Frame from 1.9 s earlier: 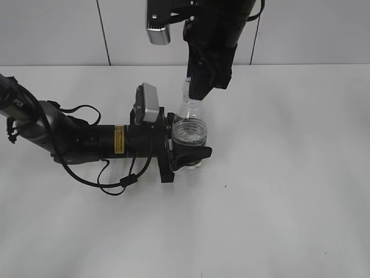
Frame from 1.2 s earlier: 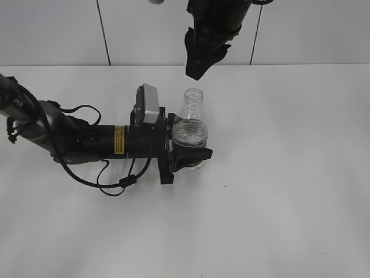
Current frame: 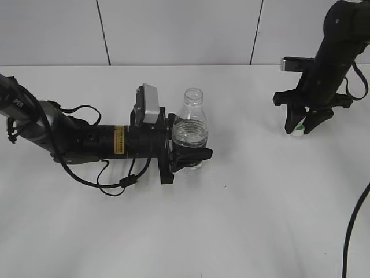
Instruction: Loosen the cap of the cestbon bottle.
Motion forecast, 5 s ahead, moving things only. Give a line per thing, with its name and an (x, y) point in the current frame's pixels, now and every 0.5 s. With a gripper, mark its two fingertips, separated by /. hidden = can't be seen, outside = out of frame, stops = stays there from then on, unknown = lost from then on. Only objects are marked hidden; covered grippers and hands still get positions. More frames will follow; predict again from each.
robot's left gripper: (209, 134)/(213, 151) (209, 134)/(213, 151) (209, 134)/(212, 151) (208, 131)/(213, 148) (206, 125)/(213, 144) (203, 125)/(208, 143) (199, 109)/(203, 126) (200, 75)/(205, 93) (173, 25)/(178, 46) (83, 11)/(98, 33) (14, 41)/(37, 47)
robot's right gripper: (289, 132)/(302, 132) (286, 132)/(303, 133) (284, 126)/(309, 126) (285, 112)/(310, 112) (285, 113)/(310, 112) (285, 113)/(310, 112) (285, 113)/(310, 112) (285, 112)/(310, 112) (282, 112)/(308, 112) (273, 74)/(298, 78) (290, 44)/(317, 46)

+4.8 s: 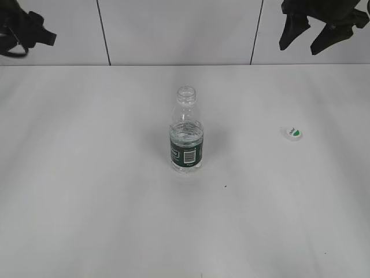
robot's left gripper: (16, 18)/(40, 27) (20, 77)/(43, 79) outside/(13, 82) outside outside outside stops
robot's right gripper: (284, 48)/(311, 52) (298, 31)/(327, 33) (325, 33)/(356, 33) outside outside outside stops

